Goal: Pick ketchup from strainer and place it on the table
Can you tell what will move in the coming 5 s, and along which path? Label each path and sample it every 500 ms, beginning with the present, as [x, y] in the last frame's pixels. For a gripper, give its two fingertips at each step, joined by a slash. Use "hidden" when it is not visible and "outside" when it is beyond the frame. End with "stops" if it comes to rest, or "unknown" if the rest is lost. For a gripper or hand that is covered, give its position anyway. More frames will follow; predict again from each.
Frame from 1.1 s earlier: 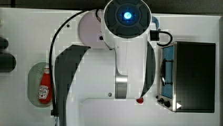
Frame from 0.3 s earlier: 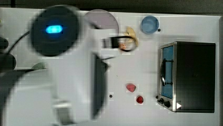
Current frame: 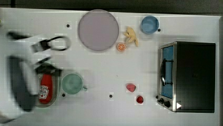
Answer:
red ketchup bottle: [46, 86] [46, 86] [46, 86] [46, 85] [45, 85] [42, 79] [37, 71] [32, 62] hidden hidden hidden
gripper: [58, 71]/[36, 65] [26, 93]/[5, 93] [40, 91]/[22, 91] [51, 92]/[35, 91] [49, 93]/[33, 92] [48, 91]/[38, 90] [49, 92]/[38, 91] [30, 77]/[16, 75] [53, 58]/[38, 55] [116, 48]/[105, 43] [148, 66]/[138, 60]

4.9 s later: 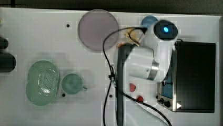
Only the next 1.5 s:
gripper: [146, 61]/[136, 55] [135, 75]/[125, 70] [121, 73]/[107, 69] [128, 57]/[113, 51]

